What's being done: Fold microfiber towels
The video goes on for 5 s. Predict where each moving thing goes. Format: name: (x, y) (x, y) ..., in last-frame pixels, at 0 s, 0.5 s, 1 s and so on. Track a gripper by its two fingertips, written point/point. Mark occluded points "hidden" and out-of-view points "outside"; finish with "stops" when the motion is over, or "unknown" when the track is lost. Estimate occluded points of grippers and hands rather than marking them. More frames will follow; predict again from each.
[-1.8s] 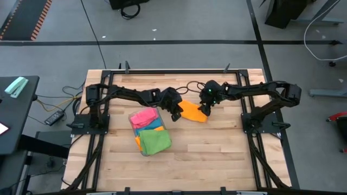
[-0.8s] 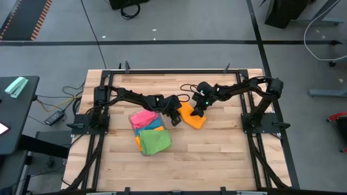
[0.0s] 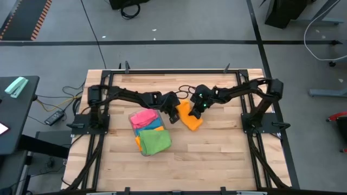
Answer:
orange microfiber towel: (189, 114) (189, 110) (175, 107) (162, 108) (150, 112) (148, 117) (147, 113) (156, 110) (161, 106) (165, 102) (167, 102)
robot's left gripper: (178, 113)/(178, 113) (175, 106)/(175, 107) (166, 104)/(166, 105) (149, 109)/(149, 109) (138, 110)/(137, 110) (135, 111)/(135, 112) (135, 102)/(137, 106) (152, 98)/(152, 108) (158, 100)/(158, 110) (161, 90)/(161, 101) (168, 95)/(167, 106)
robot's right gripper: (189, 115)/(189, 115) (189, 109)/(189, 109) (177, 106)/(177, 106) (163, 107)/(163, 107) (153, 111)/(153, 111) (151, 117)/(150, 116) (151, 113)/(151, 112) (158, 111)/(158, 110) (164, 109)/(164, 109) (167, 100)/(167, 100) (168, 102)/(168, 101)

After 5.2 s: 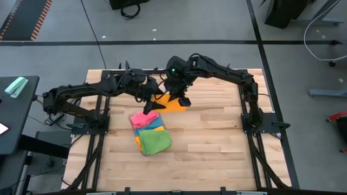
orange microfiber towel: (168, 102) (168, 103) (168, 105) (157, 108) (150, 112) (147, 114) (147, 115) (147, 116) stops
robot's left gripper: (168, 98)/(166, 108) (166, 102)/(165, 109) (165, 108)/(165, 109) (155, 112)/(156, 113) (144, 116)/(145, 117) (140, 115)/(142, 116) (135, 111)/(141, 118) (144, 105)/(148, 112) (144, 113)/(146, 118) (144, 110)/(146, 115) (130, 97)/(131, 99)
robot's right gripper: (169, 100)/(169, 100) (169, 103)/(169, 103) (170, 104)/(168, 101) (173, 101)/(171, 96) (172, 102)/(170, 96) (171, 101)/(169, 96) (170, 101)/(168, 96) (167, 100)/(166, 95) (167, 102)/(166, 96) (168, 100)/(166, 95) (172, 91)/(172, 88)

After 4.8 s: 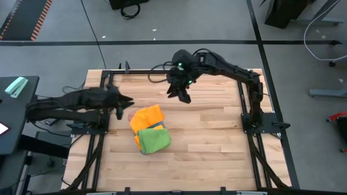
robot's left gripper: (135, 101)/(136, 104) (126, 94)/(126, 95) (128, 95)/(128, 96) (128, 94)/(128, 94) (129, 98)/(129, 98) (127, 108)/(127, 109) stops
robot's right gripper: (168, 98)/(167, 94) (187, 79)/(187, 77) (207, 76)/(207, 75) (225, 85)/(225, 84) (222, 93)/(222, 92) (219, 97)/(219, 96) stops

